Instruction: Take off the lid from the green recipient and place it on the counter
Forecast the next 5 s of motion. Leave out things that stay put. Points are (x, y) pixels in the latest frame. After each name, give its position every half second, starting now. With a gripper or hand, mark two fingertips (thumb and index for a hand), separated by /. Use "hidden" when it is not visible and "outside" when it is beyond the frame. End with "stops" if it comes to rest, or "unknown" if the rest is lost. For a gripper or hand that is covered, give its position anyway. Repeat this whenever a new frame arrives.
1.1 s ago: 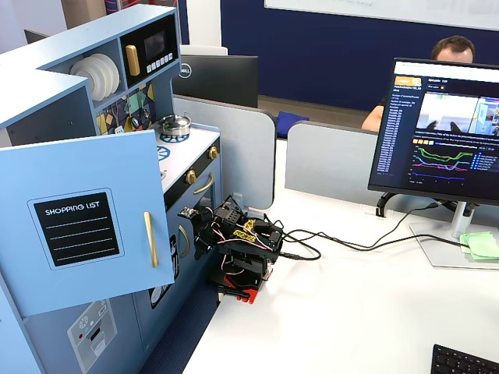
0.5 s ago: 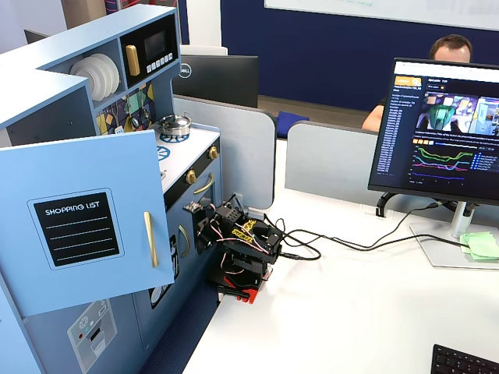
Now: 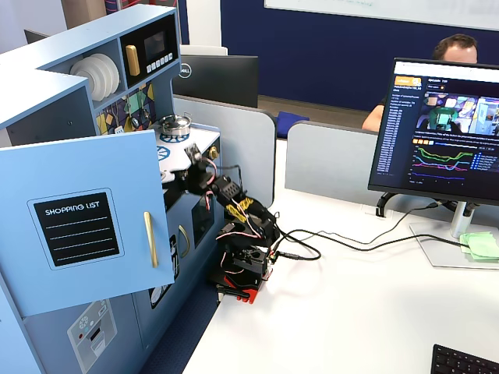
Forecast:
green lid: hidden hidden hidden hidden hidden (150, 118) (157, 140) (159, 152) stops
black robot gripper: (159, 212)/(154, 192) (145, 174)/(143, 158) (143, 163)/(142, 151) (143, 159)/(144, 152) (145, 146)/(149, 142) (158, 123)/(166, 121) (162, 143)/(170, 141) (164, 154)/(172, 152) (156, 148)/(164, 144) (165, 178)/(170, 173) (183, 232)/(186, 229)
human hand: outside outside outside outside outside outside (485, 314)/(479, 299) (471, 327)/(474, 313) outside outside outside

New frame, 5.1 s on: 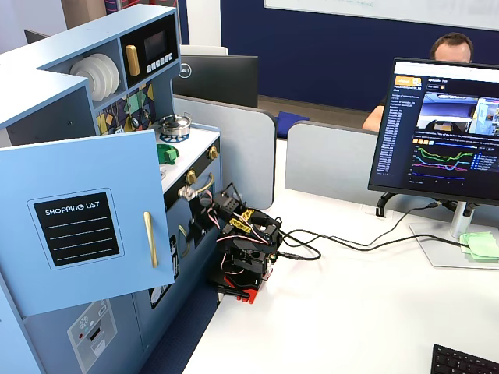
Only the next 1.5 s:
black robot gripper: (186, 242)/(189, 240) (197, 260)/(200, 258) stops

